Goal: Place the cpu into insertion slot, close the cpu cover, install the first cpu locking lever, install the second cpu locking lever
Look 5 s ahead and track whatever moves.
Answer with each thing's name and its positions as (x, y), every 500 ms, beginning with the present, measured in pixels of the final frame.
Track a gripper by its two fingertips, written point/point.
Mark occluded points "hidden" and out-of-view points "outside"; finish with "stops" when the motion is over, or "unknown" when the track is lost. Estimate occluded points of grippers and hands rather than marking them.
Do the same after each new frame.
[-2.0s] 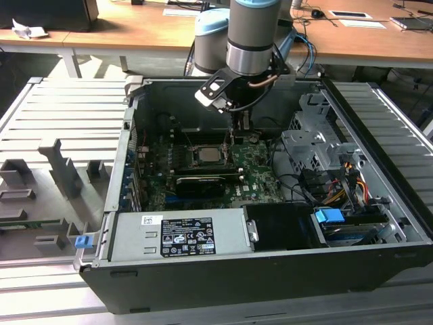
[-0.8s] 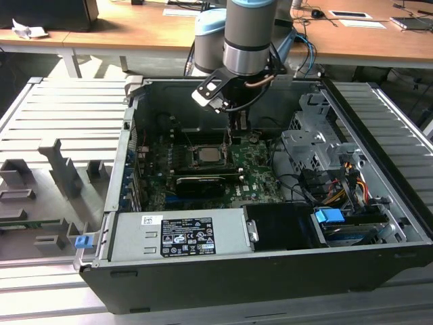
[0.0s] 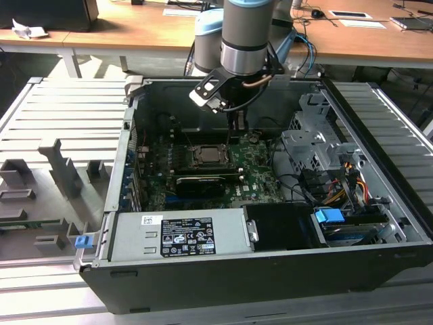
gripper: (233, 145)/(233, 145) (232, 145)/(232, 145) (231, 145)/(231, 145) (229, 145)/(229, 145) (220, 146)/(220, 146) (212, 146)/(212, 146) (209, 146)/(209, 146) stops

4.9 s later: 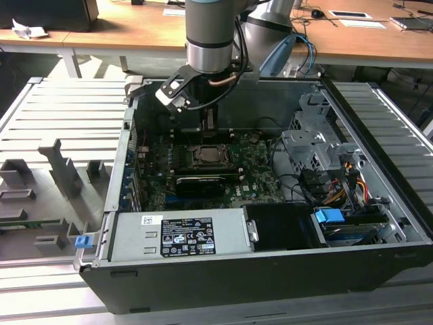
gripper: (207, 145)/(207, 145) (207, 144)/(207, 144) (207, 144)/(207, 144) (207, 144)/(207, 143) (207, 143)/(207, 143) (207, 141)/(207, 141) (207, 140)/(207, 139) (208, 138)/(208, 138) (208, 136)/(208, 136) stops

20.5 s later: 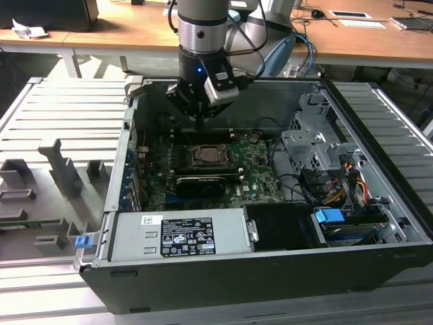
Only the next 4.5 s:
gripper: (199, 132)/(199, 132) (198, 132)/(197, 132) (197, 133)/(197, 133) (196, 134)/(196, 134) (186, 136)/(186, 136) (178, 137)/(177, 137) (175, 135)/(175, 135) (174, 133)/(174, 133) (175, 131)/(175, 131) (180, 131)/(180, 131)

